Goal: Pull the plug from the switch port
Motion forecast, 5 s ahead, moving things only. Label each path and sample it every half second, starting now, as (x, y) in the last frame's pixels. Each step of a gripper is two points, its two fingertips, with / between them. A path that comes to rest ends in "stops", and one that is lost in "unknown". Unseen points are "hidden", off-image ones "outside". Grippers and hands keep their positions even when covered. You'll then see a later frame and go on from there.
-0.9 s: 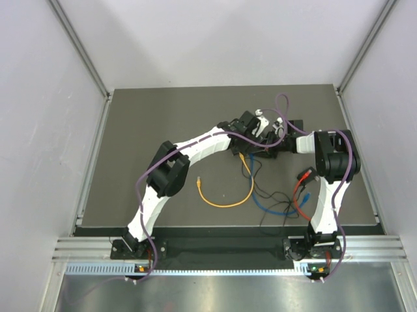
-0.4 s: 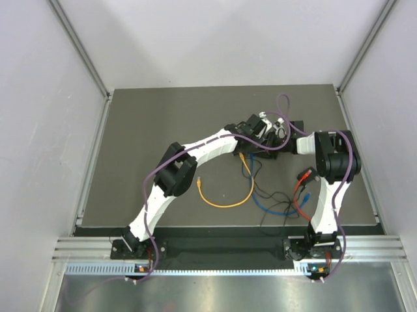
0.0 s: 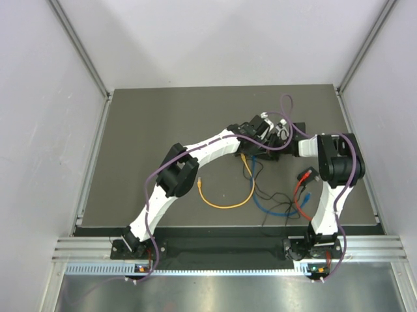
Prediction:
yellow ethernet cable: (230, 187) (234, 187) (239, 189) (241, 190) (238, 189) (238, 189) (238, 189) (237, 189) (233, 188) stops
robot's left gripper: (238, 144)/(247, 152) (239, 142)/(248, 149) (237, 142)/(247, 148) (224, 145)/(236, 148) (219, 140)/(231, 140) (223, 145)/(234, 143) (226, 147)/(237, 144) (228, 149)/(239, 147) (227, 148)/(238, 148) (230, 141)/(242, 147) (228, 146)/(239, 154)
robot's right gripper: (254, 155)/(254, 156) (255, 163)/(255, 164) (283, 167)/(284, 168) (281, 159)/(295, 165) (245, 143)/(252, 147) (245, 149)/(249, 152) (244, 151)/(247, 154) (243, 151)/(245, 153) stops

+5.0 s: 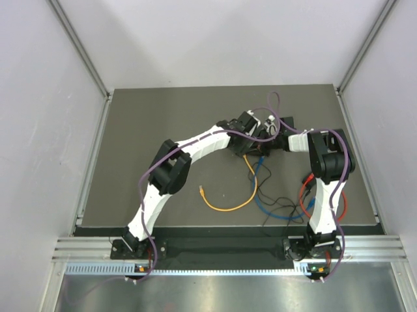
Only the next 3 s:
yellow ethernet cable: (233, 189) (231, 190) (230, 191) (230, 194) (235, 197) (237, 201) (237, 201)
robot's left gripper: (228, 146)/(239, 154) (227, 145)/(238, 153) (228, 147)/(239, 152) (226, 148)/(238, 153) (223, 142)/(236, 146) (213, 156)/(227, 155) (200, 176)/(207, 169)
robot's right gripper: (244, 152)/(244, 152) (244, 153)/(245, 153) (246, 158)/(246, 158) (248, 161)/(248, 161) (259, 164)/(259, 165) (264, 173)/(276, 177) (269, 174)/(290, 178)

